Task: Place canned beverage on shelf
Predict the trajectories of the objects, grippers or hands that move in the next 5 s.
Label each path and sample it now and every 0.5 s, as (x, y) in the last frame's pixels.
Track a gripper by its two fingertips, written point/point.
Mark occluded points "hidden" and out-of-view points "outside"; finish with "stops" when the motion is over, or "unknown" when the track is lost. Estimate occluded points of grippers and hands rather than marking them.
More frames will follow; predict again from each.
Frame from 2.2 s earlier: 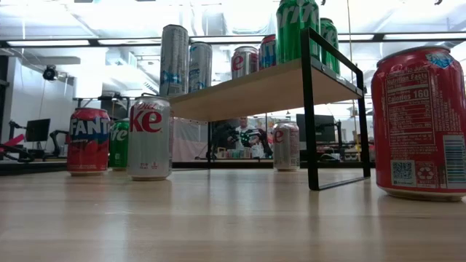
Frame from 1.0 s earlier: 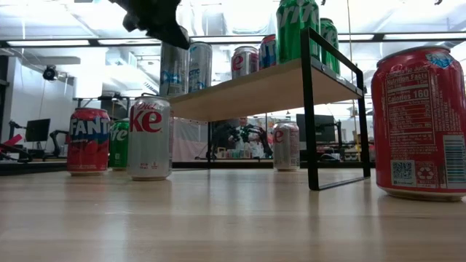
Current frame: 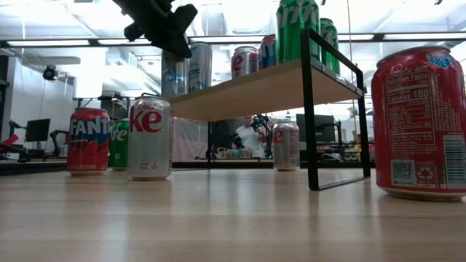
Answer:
robot's left gripper: (188, 55)/(188, 55) (189, 55)/(189, 55) (192, 58)/(192, 58) (184, 67)/(184, 67) (191, 61)/(191, 61) (193, 1)/(193, 1) (171, 6)/(171, 6) (164, 32)/(164, 32) (164, 49)/(164, 49) (165, 50)/(165, 50) (160, 48)/(160, 48)

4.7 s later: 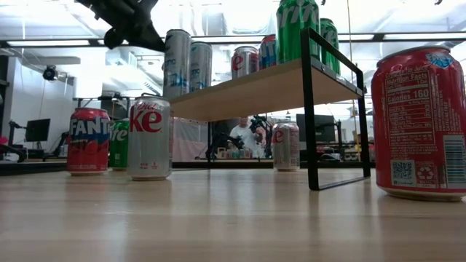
robot's left gripper: (165, 49)/(165, 49) (159, 43)/(159, 43) (159, 21)/(159, 21) (186, 40)/(186, 40) (197, 60)/(197, 60) (195, 64)/(195, 64) (191, 65)/(191, 65) (191, 65)/(191, 65) (198, 22)/(198, 22) outside outside

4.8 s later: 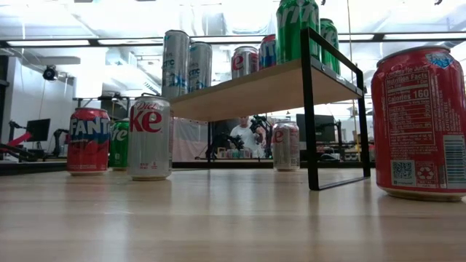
red Fanta can: (421, 123) (421, 123) (421, 123) (421, 123) (421, 123) (421, 123) (421, 123) (419, 92) (418, 46) hidden hidden
robot's right gripper: outside outside outside outside/(438, 20) (416, 30)/(416, 57) (407, 41)/(409, 66) (419, 99)/(408, 105) (422, 111)/(410, 113) outside outside outside

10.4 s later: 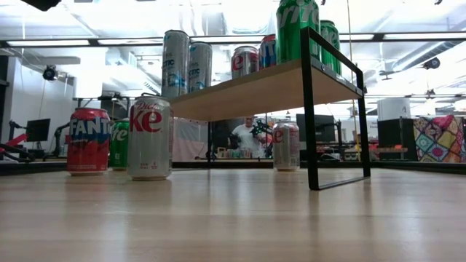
red Fanta can: hidden hidden hidden hidden (214, 9) (207, 25) (204, 29) (205, 35) stops
robot's right gripper: outside outside outside outside outside/(212, 3) (187, 5)/(210, 14) (182, 10)/(203, 18) (186, 24)/(206, 29) (188, 28)/(208, 33) (186, 21)/(205, 24) (185, 19)/(204, 23)

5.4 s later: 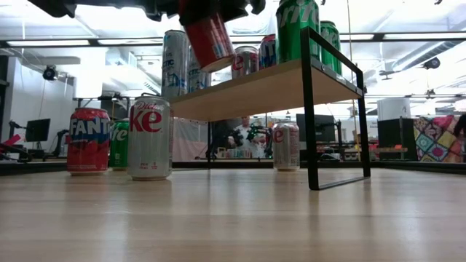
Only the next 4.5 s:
red Fanta can: (207, 36) (208, 38) (207, 40) (210, 44) (213, 46) (214, 47) (214, 46) (215, 47) stops
robot's left gripper: outside (206, 4)/outside (207, 3)/outside (207, 5)/outside (208, 9)/(209, 5) (208, 10)/(209, 7) (208, 10)/(209, 5) (209, 11)/(214, 4) (213, 14)/(217, 9) (214, 17)/(217, 14)
robot's right gripper: (186, 20)/(204, 23) (187, 21)/(205, 24) (186, 22)/(206, 24) (187, 23)/(207, 26) (193, 29)/(213, 32) (192, 31)/(213, 33) (193, 31)/(214, 34) (193, 31)/(214, 34) (195, 33)/(215, 35) (195, 35)/(216, 37)

